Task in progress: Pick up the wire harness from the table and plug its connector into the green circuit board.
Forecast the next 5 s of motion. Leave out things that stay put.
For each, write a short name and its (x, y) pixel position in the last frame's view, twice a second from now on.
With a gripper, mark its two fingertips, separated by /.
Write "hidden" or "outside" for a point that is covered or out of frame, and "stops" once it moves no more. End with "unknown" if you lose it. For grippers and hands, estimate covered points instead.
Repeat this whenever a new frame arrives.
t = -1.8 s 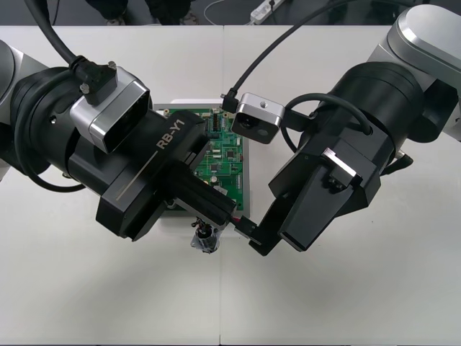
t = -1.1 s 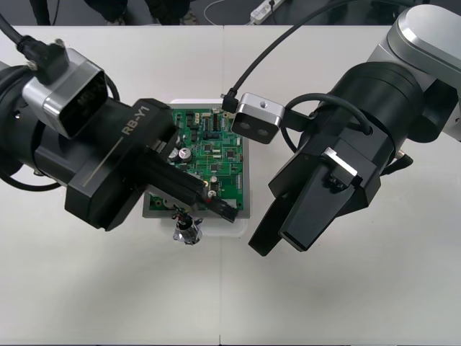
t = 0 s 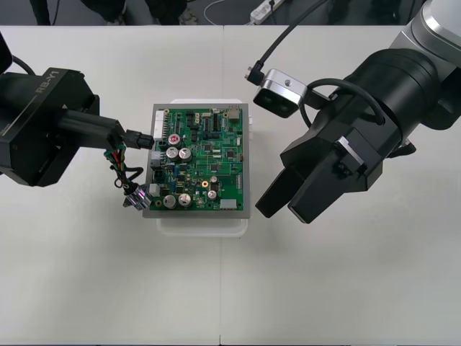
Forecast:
wire harness: (130, 169) (105, 143) (99, 137) (99, 138) (98, 145) (96, 158) (96, 171) (102, 178) (106, 181) (107, 180) (114, 180)
robot's left gripper: (114, 141)/(114, 140) (92, 111)/(92, 111) (83, 106)/(83, 106) (84, 110)/(84, 110) (84, 115)/(85, 115) (88, 139)/(88, 138) (90, 151)/(90, 151) (100, 166)/(100, 165) (100, 168)/(100, 168) (99, 165)/(99, 165) (108, 167)/(108, 166)
robot's right gripper: (295, 213)/(264, 210) (306, 207)/(277, 197) (317, 202)/(287, 178) (316, 208)/(300, 170) (298, 199)/(291, 157) (290, 181)/(287, 133) (273, 167)/(278, 110) (260, 165)/(266, 103) (253, 171)/(260, 106) (242, 196)/(246, 131) (237, 204)/(243, 141)

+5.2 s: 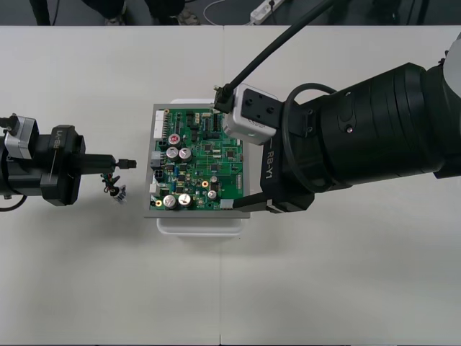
wire harness: (117, 180) (120, 180) (125, 181) (126, 182) (127, 181) (129, 181) (131, 181) (132, 181) stops
robot's left gripper: (110, 167)/(110, 167) (113, 168)/(113, 167) (119, 169)/(119, 168) (119, 169)/(119, 168) (121, 169)/(122, 169) (123, 169)/(123, 169) (124, 169)/(124, 168) (125, 168)/(125, 168) (126, 168)/(126, 167) stops
robot's right gripper: (238, 198)/(245, 135) (245, 181)/(251, 118) (229, 189)/(235, 125) (228, 191)/(234, 129) (230, 192)/(234, 131) (233, 190)/(236, 132) (228, 185)/(231, 127) (223, 188)/(225, 129) (220, 189)/(223, 131) (220, 187)/(223, 128) (220, 186)/(223, 127)

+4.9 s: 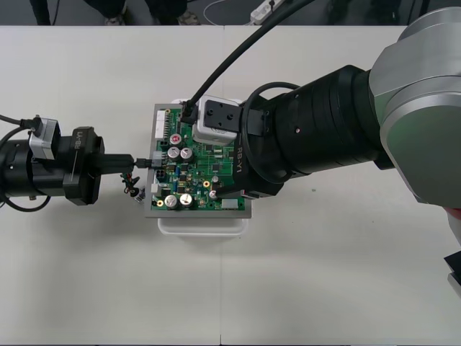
wire harness: (135, 180) (135, 179) (133, 178) (126, 174) (116, 171) (115, 171) (118, 172) (121, 176) (124, 178) (129, 177) (132, 178)
robot's left gripper: (128, 167)/(129, 166) (129, 166)/(129, 165) (128, 165)/(128, 165) (118, 161)/(118, 160) (108, 156)/(108, 156) (108, 156)/(108, 156) (111, 158)/(111, 157) (113, 161)/(113, 160) (116, 164)/(116, 163) (123, 163)/(123, 162) (126, 165)/(126, 165)

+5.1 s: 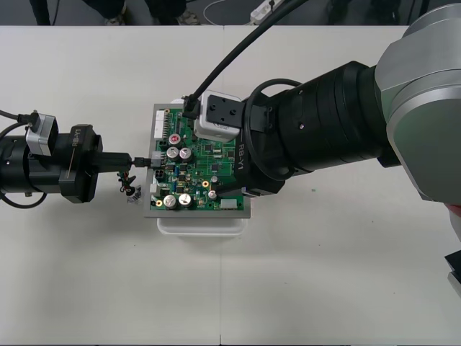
wire harness: (133, 179) (133, 179) (133, 180) (133, 180) (133, 180) (134, 180) (135, 180) (139, 179) (141, 177) (132, 179) (123, 180)
robot's left gripper: (126, 165)/(126, 165) (126, 166)/(127, 165) (127, 167)/(127, 166) (127, 167)/(127, 166) (127, 167)/(127, 166) (127, 167)/(128, 166) (129, 168)/(129, 167) (133, 167)/(133, 166) (136, 166)/(136, 165) (128, 170)/(129, 169) (118, 168)/(118, 168)

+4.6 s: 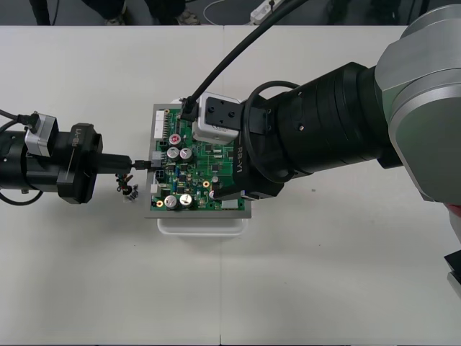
wire harness: (130, 180) (121, 180) (112, 180) (107, 177) (108, 178) (109, 179) (115, 178) (121, 178) (126, 177) (129, 178) (130, 179)
robot's left gripper: (126, 169)/(126, 168) (116, 169)/(117, 169) (104, 165)/(104, 164) (98, 162)/(98, 162) (98, 163)/(98, 162) (100, 165)/(100, 165) (107, 166)/(107, 165) (116, 163)/(116, 162) (119, 165)/(119, 164) (122, 166)/(122, 165) (125, 167)/(125, 166)

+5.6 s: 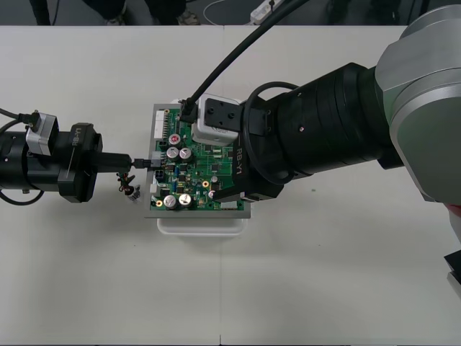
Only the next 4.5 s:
wire harness: (131, 179) (132, 180) (132, 180) (135, 179) (136, 179) (139, 179) (140, 179) (140, 179) (139, 179) (139, 172)
robot's left gripper: (126, 167)/(126, 166) (126, 168)/(126, 167) (126, 168)/(127, 167) (130, 167)/(130, 167) (132, 167)/(132, 166) (135, 169)/(135, 168) (136, 168)/(136, 168) (136, 168)/(136, 168) (135, 168)/(135, 167) (126, 183)/(132, 151)

